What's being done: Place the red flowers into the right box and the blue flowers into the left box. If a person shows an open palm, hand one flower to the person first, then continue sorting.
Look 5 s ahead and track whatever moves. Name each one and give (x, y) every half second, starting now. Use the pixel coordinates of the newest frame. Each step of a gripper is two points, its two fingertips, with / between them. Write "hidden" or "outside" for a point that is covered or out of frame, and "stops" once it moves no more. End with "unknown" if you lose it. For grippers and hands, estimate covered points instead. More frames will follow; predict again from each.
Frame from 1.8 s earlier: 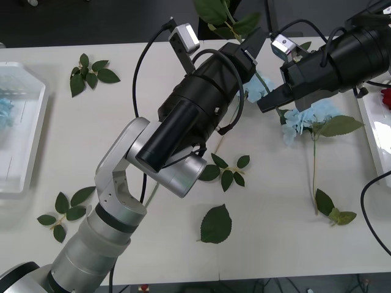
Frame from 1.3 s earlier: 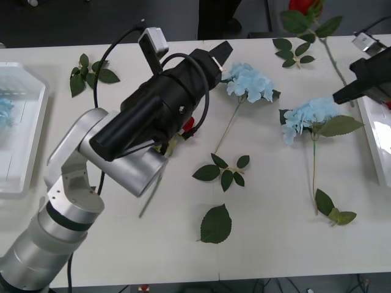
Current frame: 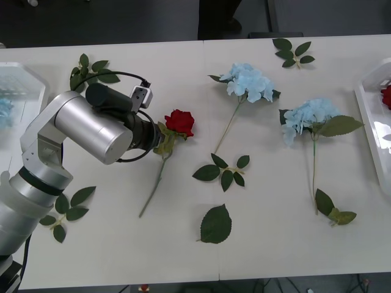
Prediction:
red rose with light green leaves: (167, 151) (167, 151) (167, 151) (167, 151) (168, 141) (190, 109) (209, 82) (227, 56) (238, 40) stops
three-leaf green sprig: (335, 208) (335, 208) (335, 208) (335, 208) (335, 208) (336, 208) (340, 209) (343, 211) stops
robot's left gripper: (162, 137)/(131, 128) (175, 145)/(146, 134) (184, 148)/(157, 137) (179, 144)/(164, 138) (174, 136)/(173, 136) (198, 95)/(198, 95) (212, 32)/(212, 32) (234, 9)/(234, 9) (241, 11)/(241, 11) stops
robot's right gripper: outside outside (390, 133)/outside (329, 139)/(361, 141) (297, 146)/(327, 146) (291, 146)/(320, 145) (301, 147)/(311, 146) (300, 147)/(313, 146) (294, 148)/(323, 150) (315, 127)/(335, 132) (310, 96)/(322, 105)

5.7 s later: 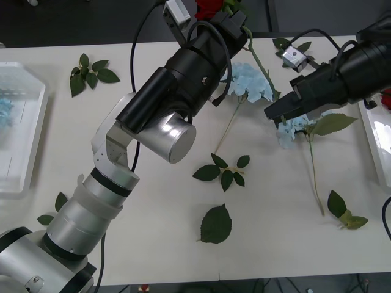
red rose with light green leaves: (238, 40) (238, 40) (239, 40) (243, 39) (250, 37) (284, 20) (310, 12) hidden hidden hidden hidden
robot's left gripper: (241, 11)/(241, 12) (241, 12)/(241, 12) (241, 11)/(240, 12) outside/(232, 24) stops
robot's right gripper: (266, 114)/(272, 118) (259, 113)/(259, 113) (259, 112)/(259, 112) (258, 111)/(259, 111) (258, 110)/(258, 110) (274, 72)/(274, 73) (290, 13)/(291, 13) outside outside outside (255, 18)/outside

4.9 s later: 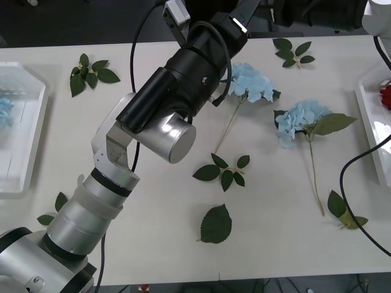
blue hydrangea: (312, 139) (312, 139) (312, 139) (312, 139) (312, 139) (312, 139) (312, 139) (310, 140) (313, 92) (273, 53) (210, 45)
robot's left gripper: outside/(231, 25) outside/(231, 25) outside/(231, 25) outside/(229, 27) (222, 16)/(198, 51) (162, 108)/(133, 96) (153, 132)/(135, 103) (165, 153)/(151, 127) (163, 163)/(149, 138) (161, 162)/(148, 139) (170, 140)/(156, 123)
robot's right gripper: (255, 6)/outside (264, 65)/(283, 46) (292, 96)/(314, 84) (330, 141)/(357, 128) (326, 157)/(355, 147) (302, 157)/(331, 152) (302, 156)/(313, 154) (309, 156)/(309, 156) (313, 117)/(313, 117) (276, 68)/(276, 68) (208, 73)/(208, 73)

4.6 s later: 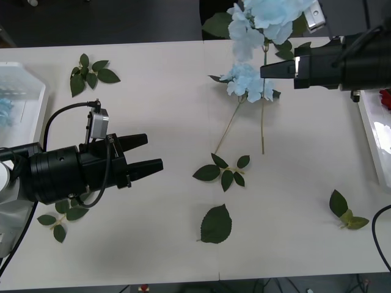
blue hydrangea: (263, 46) (197, 45) (188, 44) (189, 43) (182, 40) (136, 29) (53, 48) (3, 68) (2, 88) (2, 109) (1, 121)
robot's left gripper: (161, 162)/(148, 139) (181, 135)/(166, 119) (203, 129)/(190, 119) (197, 123)/(196, 123) (197, 123)/(196, 123) (138, 109)/(138, 108) (36, 118)/(35, 118) outside outside outside (18, 138)/outside
robot's right gripper: (262, 70)/(262, 70) (196, 74)/(196, 74) (186, 72)/(186, 72) (186, 70)/(186, 70) (183, 67)/(189, 69) (179, 63)/(192, 67) (197, 92)/(220, 107) (219, 104)/(247, 121) (230, 105)/(258, 121) (228, 103)/(255, 117) (224, 104)/(250, 117)

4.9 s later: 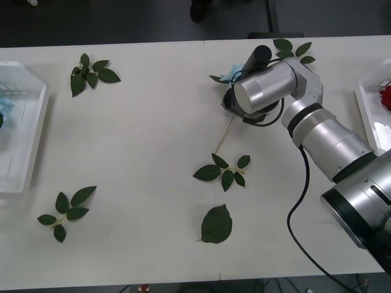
blue hydrangea: (243, 98) (243, 98) (243, 100) (238, 96) (226, 61) (212, 18) (209, 15) (209, 20) (210, 20) stops
robot's left gripper: outside (93, 135)/(70, 129) (132, 141)/(112, 119) (143, 156)/(126, 125) (148, 161)/(131, 130) (148, 159)/(132, 128) (159, 125)/(145, 109) (199, 105)/(180, 94) (224, 104)/(208, 96) (217, 99)/(217, 99) (217, 98)/(216, 98)
robot's right gripper: (224, 103)/(251, 117) (229, 108)/(245, 115) (237, 112)/(237, 112) (232, 112)/(232, 112) (211, 55)/(211, 55) (205, 20)/(205, 21) (198, 30)/(198, 30) (197, 37)/(197, 37) (197, 36)/(197, 36) (198, 37)/(198, 37) (197, 33)/(200, 34)

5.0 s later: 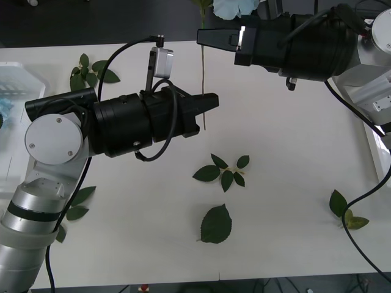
blue hydrangea: (213, 20) (160, 15) (32, 43) hidden hidden hidden (3, 150) (6, 156) (12, 153) (9, 154) (9, 154)
robot's left gripper: (217, 98)/(216, 98) (166, 88)/(166, 88) (34, 115)/(34, 115) outside outside outside outside outside outside outside (100, 148)/(71, 124)
robot's right gripper: (197, 33)/(200, 34) (198, 31)/(207, 32) (258, 79)/(261, 60) (298, 119)/(295, 87) (292, 106)/(293, 74) (300, 116)/(302, 82) stops

